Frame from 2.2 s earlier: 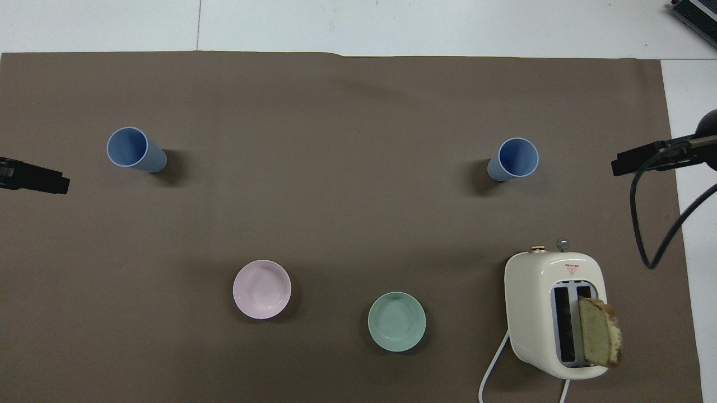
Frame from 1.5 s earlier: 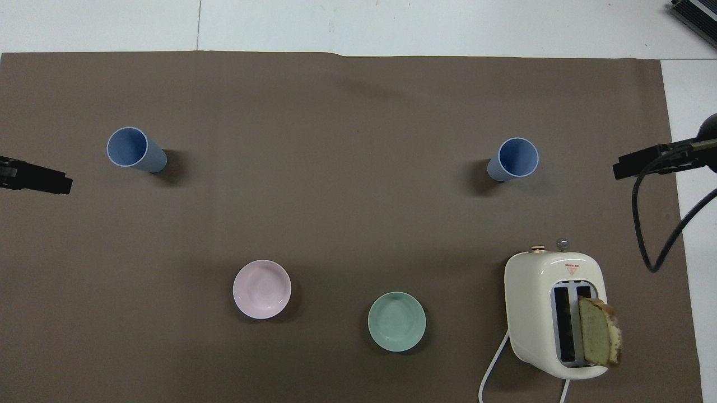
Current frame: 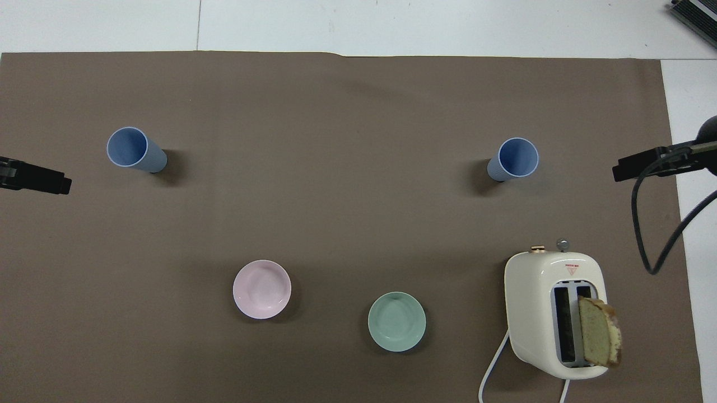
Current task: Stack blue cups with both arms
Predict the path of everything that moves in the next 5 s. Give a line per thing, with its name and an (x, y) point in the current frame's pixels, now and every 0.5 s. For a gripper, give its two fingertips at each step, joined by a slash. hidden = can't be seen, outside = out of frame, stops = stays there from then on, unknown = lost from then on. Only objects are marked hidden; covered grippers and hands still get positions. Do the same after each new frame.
blue cup: (136, 150) (136, 150) (136, 150) (136, 150) (136, 150) (136, 150) (136, 150) (156, 151) (220, 163) (300, 184) (300, 182)
robot's left gripper: (62, 184)/outside (61, 184)/outside (59, 179)/outside (67, 146)/(7, 140) (97, 132)/(47, 127) (124, 142)/(83, 138) (116, 154)/(105, 153) (125, 147)/(123, 147) (237, 169)/(235, 169) (284, 184)/(280, 184) (296, 187)/(271, 186)
robot's right gripper: (676, 166)/(617, 174) (676, 166)/(617, 174) (677, 166)/(617, 174) (676, 166)/(617, 175) (676, 167)/(617, 175) (676, 167)/(616, 175) (674, 167)/(615, 175) (674, 166)/(615, 175) (675, 167)/(616, 175) (675, 167)/(616, 175) (663, 175)/(606, 183)

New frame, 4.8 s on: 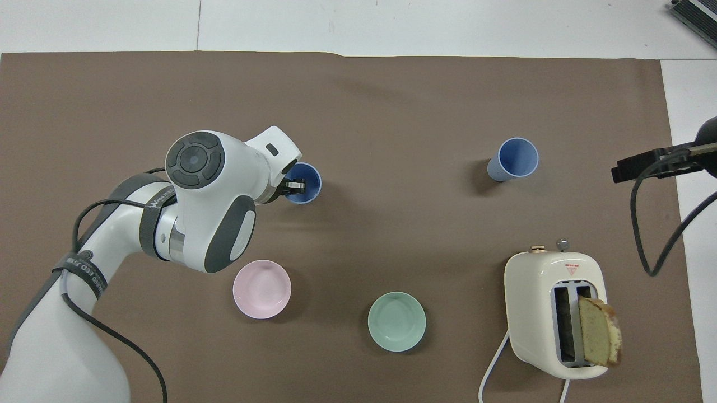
blue cup: (513, 159) (513, 159) (513, 159) (513, 160) (512, 165) (482, 162) (342, 167) (293, 178) (291, 179) (293, 174) (292, 167)
robot's left gripper: (290, 188)/(279, 188) (278, 173)/(234, 174) (139, 168)/(85, 171) (63, 173)/(0, 172) stops
robot's right gripper: (673, 169)/(614, 178) (638, 172)/(585, 179) (567, 164)/(525, 170) (546, 167)/(517, 170) (527, 166)/(525, 166) (442, 156)/(440, 156) (333, 179)/(331, 178) (316, 190)/(314, 189) (318, 185)/(316, 185) (320, 179)/(318, 178) (318, 170)/(316, 170)

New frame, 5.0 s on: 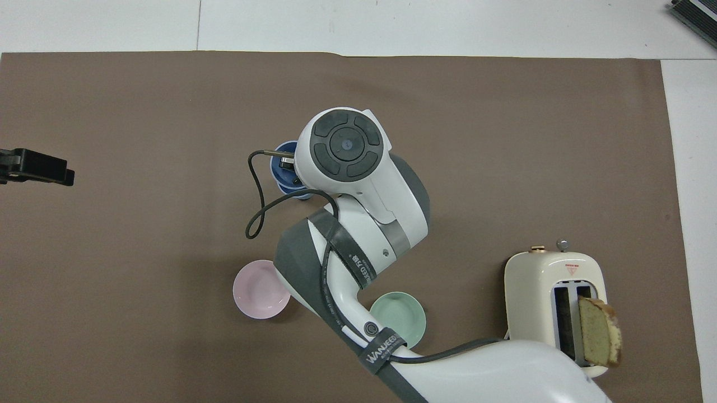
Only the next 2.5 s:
robot's left gripper: (65, 177)/(3, 176) (65, 177)/(3, 176) (65, 177)/(3, 176) (66, 177)/(3, 175) (68, 179)/(5, 178) (53, 180)/outside
robot's right gripper: (318, 170)/(316, 170) (331, 171)/(307, 165) (403, 149)/(355, 137) (570, 129)/(509, 125) (683, 130)/(619, 129) (680, 146)/(616, 146)

